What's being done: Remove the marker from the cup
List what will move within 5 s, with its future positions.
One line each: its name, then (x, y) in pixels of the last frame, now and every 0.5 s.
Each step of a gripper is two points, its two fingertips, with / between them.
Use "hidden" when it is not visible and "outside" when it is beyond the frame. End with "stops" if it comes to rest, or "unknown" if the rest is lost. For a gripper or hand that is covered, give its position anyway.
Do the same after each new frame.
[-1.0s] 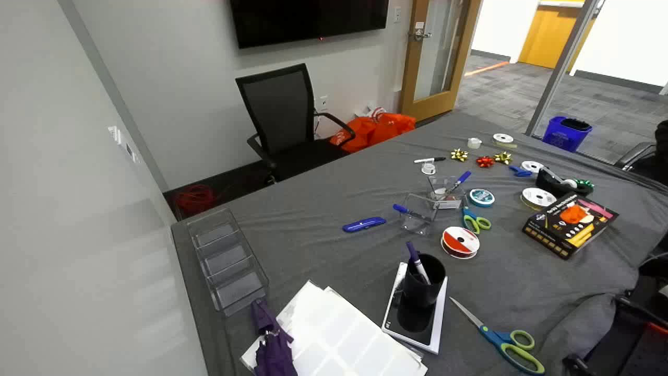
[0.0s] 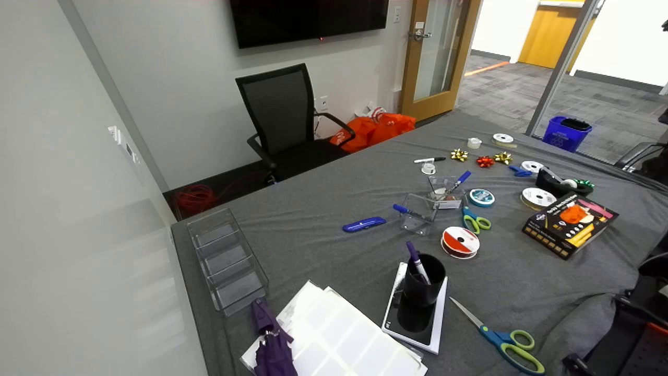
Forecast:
gripper: outside (623, 131)/(597, 147) (534, 168)/(502, 175) (512, 194)/(474, 199) (510, 195)/(470, 198) (480, 211)/(439, 211) (454, 238)/(414, 239) (433, 239)/(395, 244) (426, 244)/(391, 253) (422, 248)/(398, 255) (412, 249)/(406, 250)

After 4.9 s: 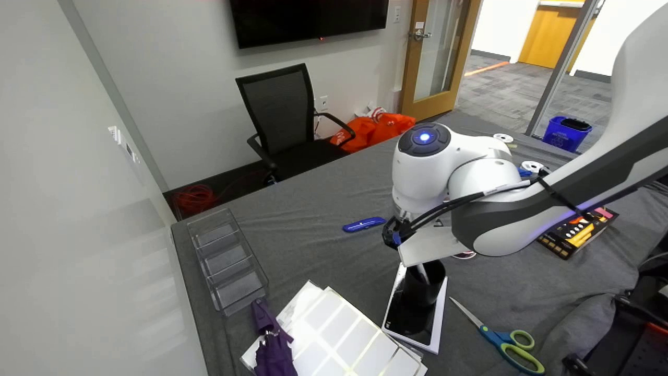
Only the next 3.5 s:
purple and white marker: (420, 264) (418, 262) (416, 252) (399, 223) (383, 215) (369, 231) (369, 241) (374, 245)
gripper: (413, 249)/(405, 251) (413, 242)/(407, 244) (411, 224)/(405, 225) (400, 193)/(394, 192) (392, 194)/(386, 193) (376, 214)/(371, 212) (381, 219)/(367, 215) (392, 212)/(363, 206)

